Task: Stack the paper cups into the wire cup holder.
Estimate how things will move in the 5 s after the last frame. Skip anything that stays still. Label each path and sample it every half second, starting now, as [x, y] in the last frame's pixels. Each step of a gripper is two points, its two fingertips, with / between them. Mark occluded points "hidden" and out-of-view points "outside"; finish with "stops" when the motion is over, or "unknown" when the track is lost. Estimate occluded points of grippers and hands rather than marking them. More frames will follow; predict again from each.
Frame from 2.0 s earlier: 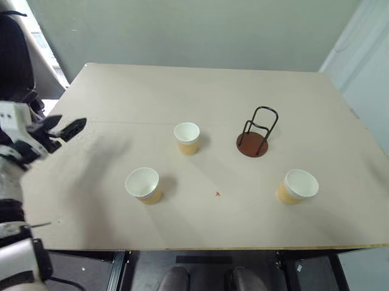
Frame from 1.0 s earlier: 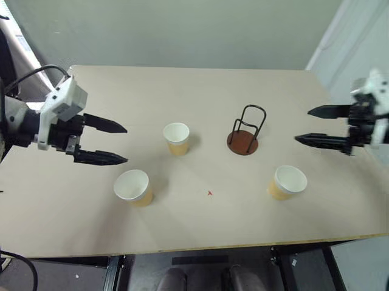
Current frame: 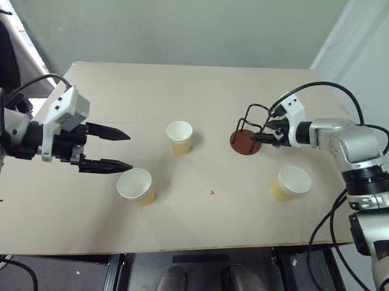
wire cup holder with wooden base: [249, 132] [234, 153] [222, 179] [222, 182] [223, 186] [223, 189] [220, 187] stops
yellow paper cup: [291, 183] [292, 184] [291, 184] [292, 185] [294, 186] [297, 187] [292, 184] [293, 185] [282, 180] [255, 169] [234, 164]
left gripper: [131, 139]/[133, 167] [131, 136]/[134, 165] [132, 132]/[136, 161] [142, 131]/[142, 161] [155, 130]/[151, 161] [167, 129]/[160, 161] [175, 148]/[164, 182] [172, 151]/[162, 184] [169, 151]/[161, 183] [167, 150]/[160, 183] [165, 149]/[159, 182]
right gripper: [263, 126]/[250, 138] [247, 148]/[241, 156] [234, 176]/[232, 181] [245, 166]/[245, 180] [260, 151]/[262, 178] [274, 135]/[279, 175] [293, 176]/[296, 209] [292, 183]/[293, 205] [284, 183]/[280, 191] [262, 171]/[258, 182] [242, 163]/[240, 176]

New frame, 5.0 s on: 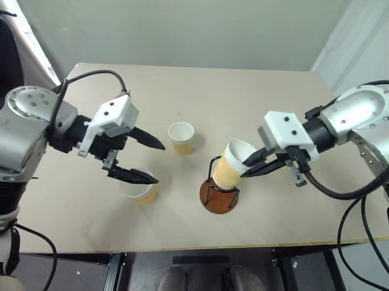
yellow paper cup: [234, 164] [229, 172] [224, 180] [219, 186] [219, 186] [222, 187] [225, 186] [227, 186] stops
yellow paper cup: [139, 186] [138, 186] [138, 187] [136, 188] [134, 193] [188, 131] [215, 144] [231, 156] [227, 165] [231, 181] [232, 181]
yellow paper cup: [181, 138] [181, 138] [181, 138] [179, 139] [179, 139] [182, 139] [186, 138] [188, 138] stops
left gripper: [165, 149]/[159, 182] [154, 165]/[144, 197] [142, 180]/[129, 213] [136, 197]/[126, 218] [129, 205]/[128, 209] [179, 131]/[182, 139] [205, 145]/[206, 153] [221, 159]/[219, 166] [217, 169]/[215, 174] [230, 166]/[210, 184] [194, 107]/[190, 135]
right gripper: [242, 163]/[240, 176] [252, 163]/[253, 186] [262, 163]/[266, 196] [270, 162]/[275, 200] [271, 161]/[275, 200] [275, 160]/[283, 201] [278, 162]/[286, 202] [282, 164]/[289, 204] [282, 166]/[288, 207] [281, 168]/[287, 209] [283, 172]/[288, 211]

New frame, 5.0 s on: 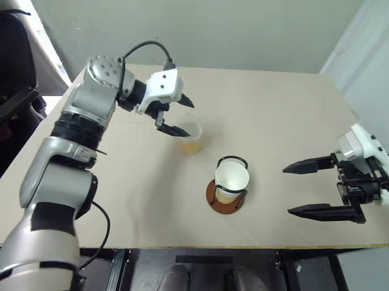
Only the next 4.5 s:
yellow paper cup: [190, 138] [191, 138] [203, 117] [227, 104] [229, 132] [231, 160] [232, 176] [231, 176] stops
left gripper: [194, 107]/[190, 135] [193, 127]/[190, 149] [201, 115]/[203, 128] [222, 104]/[224, 116] [226, 127]/[220, 142] [230, 150]/[217, 168] [236, 155]/[214, 182] [191, 101]/[191, 130] [119, 150]/[122, 170] [121, 152]/[124, 173]
right gripper: [283, 172]/[288, 211] [281, 170]/[286, 209] [282, 170]/[286, 209] [283, 169]/[287, 208] [285, 169]/[288, 208] [287, 169]/[290, 208] [288, 168]/[290, 207] [307, 155]/[305, 186] [339, 170]/[338, 195] [339, 170]/[339, 196]

